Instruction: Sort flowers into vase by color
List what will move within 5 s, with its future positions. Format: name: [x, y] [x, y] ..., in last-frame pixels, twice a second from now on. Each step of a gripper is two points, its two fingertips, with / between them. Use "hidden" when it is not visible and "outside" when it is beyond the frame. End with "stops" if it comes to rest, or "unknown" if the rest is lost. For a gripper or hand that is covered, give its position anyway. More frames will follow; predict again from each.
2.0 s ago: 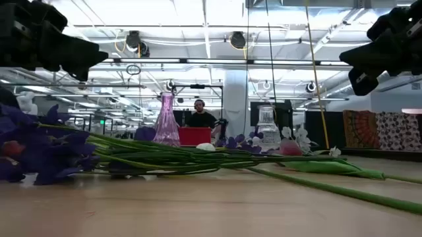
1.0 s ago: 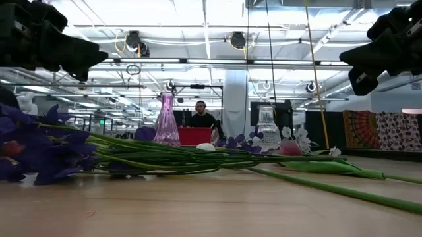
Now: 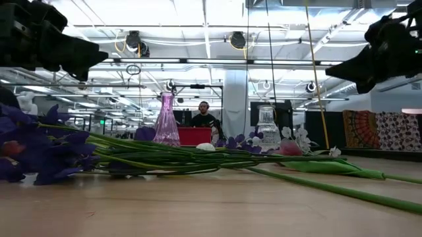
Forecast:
red tulip with green leaves: [333, 165] [333, 165] [333, 165] [333, 165] [333, 165] [333, 165] [333, 165] [333, 165] [332, 166] [304, 128] [258, 64]
purple iris bunch: [112, 152] [112, 152] [112, 152] [112, 152] [112, 152] [112, 152] [112, 152] [112, 152] [111, 152] [116, 151] [125, 150]
robot's right gripper: [325, 75]/[325, 75] [303, 70]/[303, 70] [275, 48]/[275, 48] [259, 48]/[259, 48] [295, 61]/[295, 61] [334, 88]/[343, 90] [352, 116]/[373, 127] [362, 132]/[385, 143] [378, 195]/[390, 192] outside [340, 66]/[340, 66]

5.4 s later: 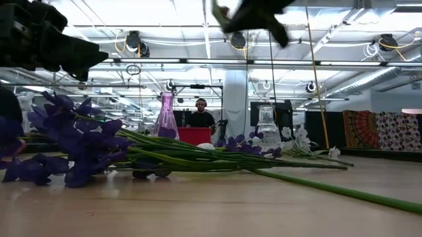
red tulip with green leaves: [221, 13] [203, 18] [194, 24] [188, 25] [185, 31] [184, 50] [176, 63] [165, 63] stops
pink glass vase: [166, 127] [166, 127] [166, 127] [166, 127] [170, 127] [176, 127] [180, 127] stops
robot's left gripper: [105, 56]/[97, 49] [105, 57]/[97, 49] [105, 57]/[97, 49] [105, 56]/[97, 49] [106, 56]/[97, 49] [106, 56]/[97, 49] [106, 57]/[97, 49] [105, 57]/[97, 49] [107, 58]/[101, 44] [113, 52]/[112, 43] [107, 84]/[112, 81]
robot's right gripper: [220, 28]/[220, 29] [198, 16]/[198, 16] [190, 29]/[190, 29] [184, 33]/[184, 33] [183, 44]/[183, 44] [179, 64]/[180, 64] [195, 76]/[199, 81] [259, 61]/[262, 66] [322, 65]/[322, 65] [376, 102]/[376, 102] [400, 105]/[400, 105]

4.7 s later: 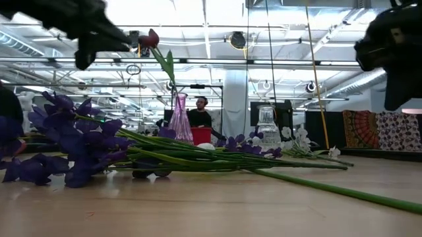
red tulip with green leaves: [9, 149] [9, 149] [9, 149] [15, 149] [26, 149] [86, 101] [138, 13] [176, 14] [185, 23] [181, 37] [180, 50]
robot's left gripper: [131, 50]/[133, 43] [69, 94]/[75, 93] outside/[1, 112] outside outside [50, 130]/[50, 130] [144, 3]/[144, 2] [176, 5]/[176, 5] [186, 30]/[186, 30] [180, 49]/[180, 49] [181, 72]/[184, 70]
robot's right gripper: [390, 110]/[390, 110] [398, 101]/[398, 101] [398, 100]/[398, 100] [387, 99]/[387, 99] [375, 95]/[375, 95] [365, 98]/[365, 98] [362, 102]/[362, 102] [353, 99]/[353, 99] [351, 97]/[351, 97] stops

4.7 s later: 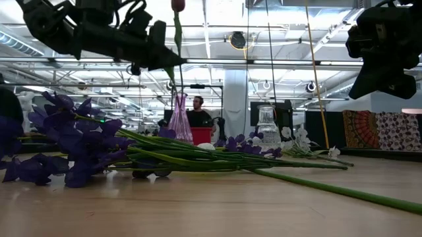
red tulip with green leaves: [179, 43] [181, 54] [189, 55] stops
bunch of small white flowers: [305, 146] [305, 146] [305, 146] [305, 146] [305, 146] [305, 146] [315, 138] [330, 124] [310, 88] [276, 61] [259, 43]
robot's left gripper: [181, 61]/[182, 61] [180, 72]/[186, 68] [165, 64]/[170, 58] [107, 101]/[114, 97] [82, 119]/[82, 119] [78, 115]/[78, 115] [77, 115]/[77, 115] [78, 114]/[79, 113] [92, 107]/[92, 106] [104, 100]/[104, 99] [106, 97]/[106, 97]
robot's right gripper: [351, 97]/[351, 97] [350, 96]/[350, 96] [347, 94]/[347, 94] [307, 61]/[307, 61] [306, 95]/[306, 95] [308, 133]/[318, 134] [315, 168]/[324, 166] [363, 119]/[363, 119] [326, 94]/[326, 94] [276, 57]/[276, 57] [261, 62]/[261, 62]

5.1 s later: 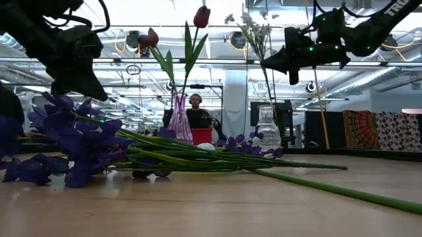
bunch of small white flowers: [257, 43] [263, 52] [251, 65] [259, 64] stops
robot's left gripper: [106, 97]/[106, 97] [106, 97]/[106, 97] [106, 97]/[106, 97] [106, 97]/[106, 97] [107, 96]/[107, 96] [116, 91]/[119, 88] [122, 86]/[130, 75] [98, 130]/[114, 124] [106, 152]/[122, 146] [104, 156]/[113, 154] [102, 123]/[103, 123]
robot's right gripper: [261, 64]/[261, 64] [265, 75]/[265, 75] [258, 94]/[258, 95] [268, 94]/[269, 97] [302, 84]/[304, 86] [337, 92]/[338, 93] [355, 102]/[355, 102] stops

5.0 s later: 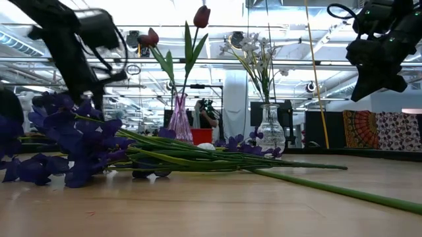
single white flower: hidden [128, 18] [160, 9] [226, 7] [254, 12] [254, 15] [255, 16] [255, 16] [256, 15] [257, 15] [259, 16]
robot's left gripper: [102, 123]/[103, 123] [128, 35]/[128, 34] outside outside [255, 3]/[256, 2] [255, 5]/[255, 4] [255, 5]/[256, 4] [257, 3]/[258, 3] [258, 2]/[259, 1] [258, 2]/[258, 1] outside
robot's right gripper: [353, 101]/[353, 101] [354, 103]/[354, 103] [342, 92]/[342, 92] [310, 51]/[310, 51] outside outside outside outside outside outside [267, 6]/[267, 6]

